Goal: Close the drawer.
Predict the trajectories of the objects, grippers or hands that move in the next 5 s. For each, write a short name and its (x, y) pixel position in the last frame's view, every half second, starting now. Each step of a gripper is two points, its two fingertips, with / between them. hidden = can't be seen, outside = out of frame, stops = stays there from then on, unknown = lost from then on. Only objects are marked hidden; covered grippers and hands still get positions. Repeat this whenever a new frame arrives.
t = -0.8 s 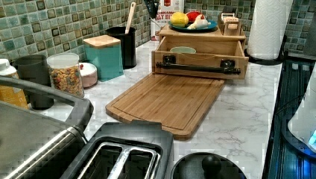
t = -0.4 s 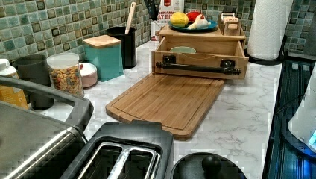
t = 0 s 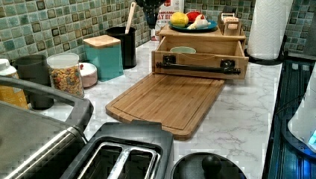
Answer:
black robot gripper: (152, 28)/(153, 27) (159, 46)/(160, 45) (160, 55)/(162, 54) (167, 64)/(169, 63) (178, 75)/(179, 74) (187, 85)/(189, 84) (197, 85)/(198, 84) (199, 89)/(200, 88) (197, 85)/(198, 84) (195, 79)/(197, 78) (195, 71)/(196, 70)

